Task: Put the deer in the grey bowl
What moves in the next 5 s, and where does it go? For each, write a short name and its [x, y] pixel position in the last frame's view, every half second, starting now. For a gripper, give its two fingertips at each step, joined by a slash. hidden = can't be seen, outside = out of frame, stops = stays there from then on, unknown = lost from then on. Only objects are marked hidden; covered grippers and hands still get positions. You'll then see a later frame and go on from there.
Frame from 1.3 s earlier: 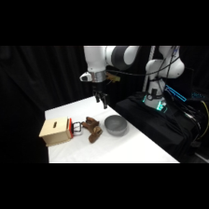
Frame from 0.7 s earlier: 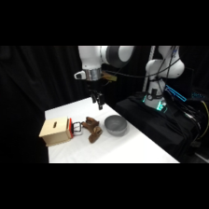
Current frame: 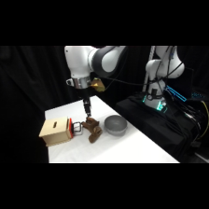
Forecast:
brown plush deer: [92, 129] [92, 129] [92, 129] [92, 129] [93, 129] [93, 130] [93, 129] [93, 125] [97, 116] [103, 116] [108, 119]
black robot gripper: [89, 116]/[88, 109] [85, 124]/[88, 115] [85, 128]/[88, 120] [86, 131]/[89, 122] [87, 131]/[89, 124] [88, 130]/[89, 126] [88, 129]/[89, 126] [88, 124]/[88, 122] [92, 115]/[92, 113] [97, 116]/[97, 113] [103, 120]/[103, 117]

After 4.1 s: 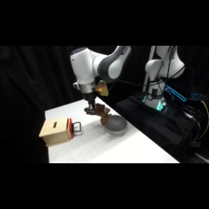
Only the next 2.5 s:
brown plush deer: [99, 113] [104, 117] [110, 120] [115, 124] stops
black robot gripper: [93, 113]/[93, 110] [99, 117]/[99, 114] [105, 121]/[104, 118] [111, 125]/[110, 122] [110, 124]/[109, 116] [111, 113]/[108, 105]

